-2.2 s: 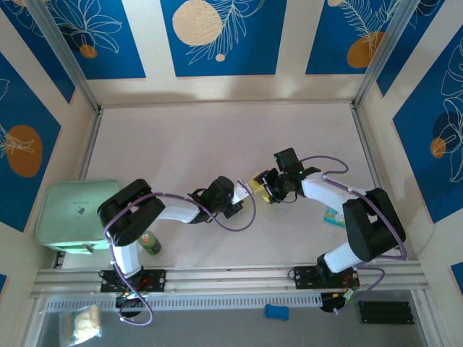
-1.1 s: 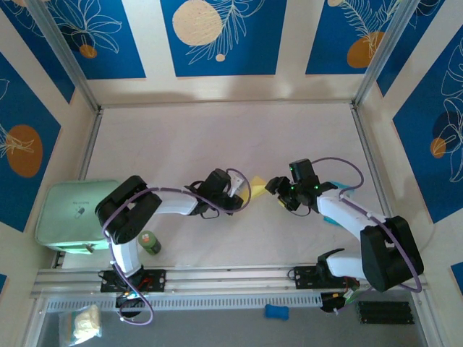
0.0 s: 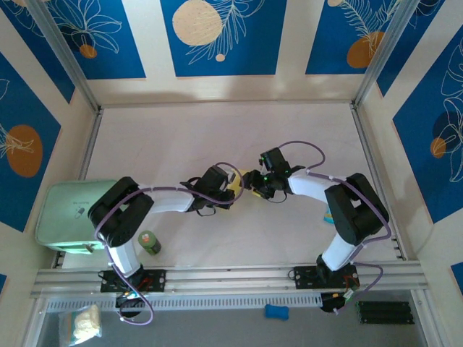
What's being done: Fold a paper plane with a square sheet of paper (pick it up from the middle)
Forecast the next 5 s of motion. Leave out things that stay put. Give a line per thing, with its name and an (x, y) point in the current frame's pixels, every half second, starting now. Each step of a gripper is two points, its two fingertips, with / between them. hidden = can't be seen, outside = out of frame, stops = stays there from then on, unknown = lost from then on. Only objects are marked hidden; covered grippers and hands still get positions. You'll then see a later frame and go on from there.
robot's right gripper: (243, 185)/(254, 191) (239, 187)/(249, 190) (238, 187)/(249, 191) (237, 187)/(249, 191) (238, 187)/(248, 191) (234, 182)/(245, 185) (233, 182)/(243, 186) (233, 183)/(244, 186) (233, 183)/(244, 186) (233, 183)/(244, 186) (239, 183)/(252, 188)

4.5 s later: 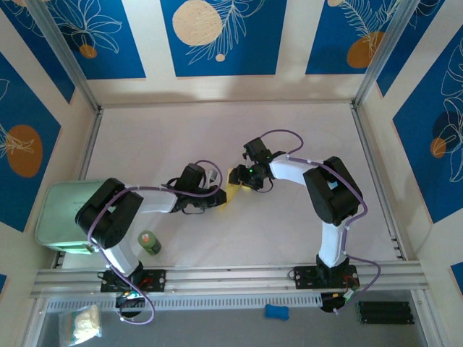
yellow sheet of paper: (230, 187) (236, 187) (242, 187) (248, 188) (254, 189) (257, 194) (258, 197) stops
robot's left gripper: (224, 200)/(227, 199) (225, 199)/(225, 199) (228, 203)/(228, 203) (235, 209)/(236, 209) (238, 211)/(238, 211) (238, 209)/(238, 209) (238, 212)/(238, 212) (239, 215)/(240, 216) (241, 217)/(241, 219) (240, 216)/(243, 222) (238, 210)/(244, 222)
robot's right gripper: (233, 183)/(244, 186) (239, 183)/(251, 188) (263, 177)/(276, 184) (271, 179)/(283, 187) (264, 172)/(273, 178) (251, 169)/(258, 173) (245, 182)/(251, 185) (245, 187)/(252, 190) stops

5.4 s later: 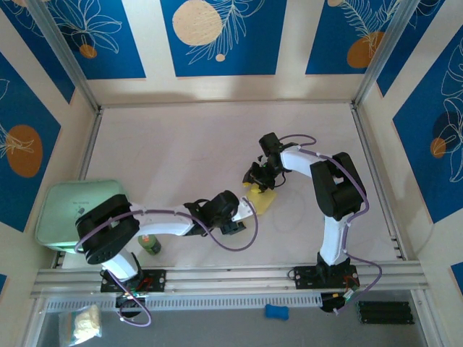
yellow sheet of paper: (259, 200) (258, 200) (258, 198) (257, 196) (253, 193) (243, 189) (239, 186) (236, 185) (234, 185) stops
robot's left gripper: (236, 207)/(243, 222) (241, 209)/(244, 220) (242, 210)/(243, 213) (243, 212)/(243, 212) (240, 210)/(240, 210) (237, 201)/(237, 201) (237, 196)/(237, 196) (235, 197)/(235, 197) (234, 196)/(234, 196) (232, 197)/(234, 196) (230, 198)/(233, 197)
robot's right gripper: (246, 186)/(252, 189) (246, 186)/(252, 190) (246, 186)/(252, 190) (246, 187)/(252, 190) (247, 170)/(256, 177) (267, 177)/(278, 184) (255, 182)/(266, 187) (245, 183)/(254, 187) (241, 183)/(250, 187) stops

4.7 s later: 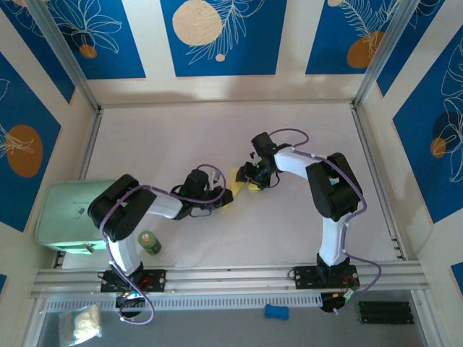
robot's right gripper: (240, 183)/(250, 187) (240, 184)/(251, 187) (240, 184)/(251, 187) (239, 183)/(251, 187) (238, 183)/(251, 188) (238, 182)/(251, 188) (237, 178)/(250, 183) (234, 177)/(241, 180) (224, 179)/(230, 181) stops

